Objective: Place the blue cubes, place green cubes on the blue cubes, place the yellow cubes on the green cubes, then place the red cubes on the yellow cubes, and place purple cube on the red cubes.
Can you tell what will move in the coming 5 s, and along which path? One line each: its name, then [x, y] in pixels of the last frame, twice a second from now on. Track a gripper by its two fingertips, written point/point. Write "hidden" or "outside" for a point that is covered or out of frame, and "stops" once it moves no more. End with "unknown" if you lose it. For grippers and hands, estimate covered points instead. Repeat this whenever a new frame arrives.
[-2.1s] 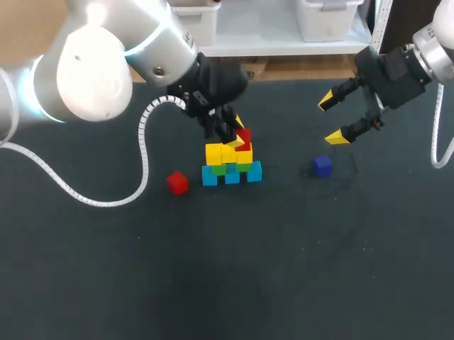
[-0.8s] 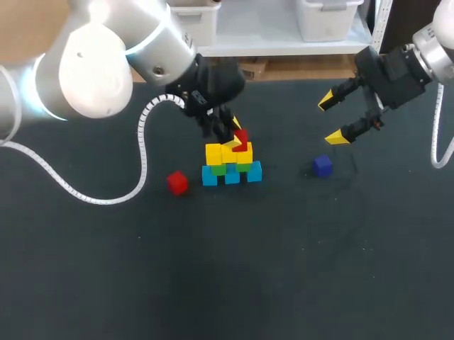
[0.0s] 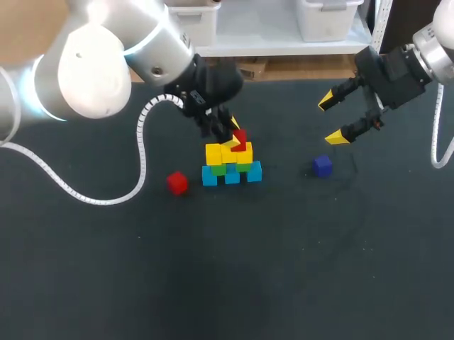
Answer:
robot's left gripper: [235, 131]/[236, 142] [235, 131]/[235, 142] [234, 131]/[234, 142] [234, 130]/[234, 144] [233, 118]/[233, 147] [205, 110]/[209, 144] [165, 150]/[178, 181] [163, 170]/[183, 198] [161, 172]/[183, 197] [162, 172]/[181, 194] [171, 177]/[178, 186]

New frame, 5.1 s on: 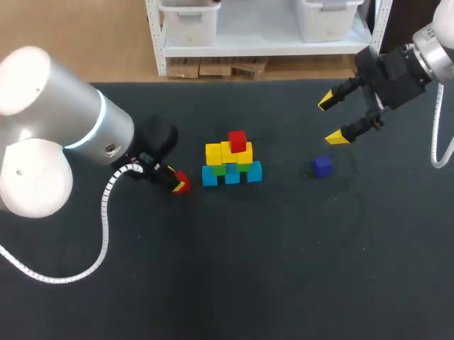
red cube: [179, 182] [180, 163] [192, 154] [203, 145] [215, 136] [218, 138] [221, 139] stops
robot's left gripper: [172, 176]/[179, 185] [175, 155]/[177, 166] [183, 129]/[183, 141] [207, 125]/[206, 136] [212, 128]/[211, 138] [215, 132]/[215, 142] stops

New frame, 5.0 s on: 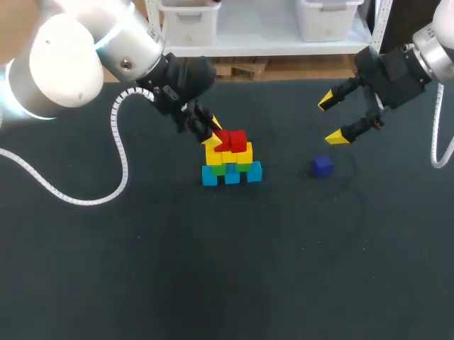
robot's left gripper: [218, 133]/[218, 142] [218, 132]/[217, 143] [217, 122]/[216, 149] [205, 102]/[203, 133] [161, 104]/[153, 137] [133, 114]/[119, 148] [129, 114]/[117, 147] stops
robot's right gripper: [328, 140]/[322, 108] [328, 140]/[322, 108] [328, 140]/[322, 108] [328, 140]/[322, 108] [328, 140]/[322, 108] [328, 140]/[322, 108] [332, 148]/[324, 116] [346, 166]/[329, 132] [340, 173]/[322, 141] [335, 177]/[320, 147] [326, 169]/[320, 158]

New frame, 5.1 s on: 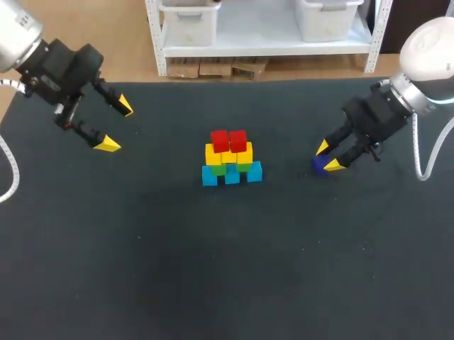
purple cube: [322, 164] [301, 137] [280, 110] [262, 111] [245, 119] [230, 126] stops
robot's right gripper: [326, 168]/[320, 157] [316, 135]/[315, 125] [285, 112]/[284, 101] [248, 112]/[247, 100] [232, 123]/[231, 112] [232, 130]/[231, 119] [229, 131]/[229, 120] [232, 130]/[231, 119] [231, 131]/[231, 120] stops

